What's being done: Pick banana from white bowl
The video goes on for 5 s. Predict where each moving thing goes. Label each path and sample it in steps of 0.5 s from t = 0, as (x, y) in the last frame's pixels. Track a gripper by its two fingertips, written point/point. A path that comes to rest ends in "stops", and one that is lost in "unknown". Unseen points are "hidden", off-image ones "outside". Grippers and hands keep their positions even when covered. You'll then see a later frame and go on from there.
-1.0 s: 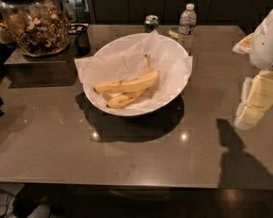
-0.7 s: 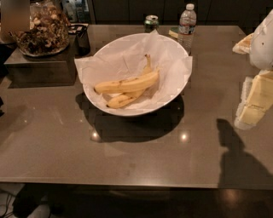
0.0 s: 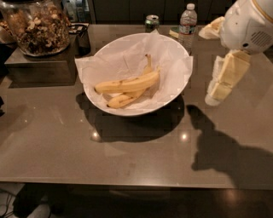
robot gripper: (211, 103)/(200, 34) (192, 93)/(177, 29) (173, 84)/(154, 24) (157, 80)/(137, 24) (148, 87)/(131, 36) (139, 95)/(123, 49) (133, 99)/(119, 60) (127, 98)/(119, 68) (120, 91)/(118, 77) (121, 90)/(118, 76) (125, 86)/(120, 72)

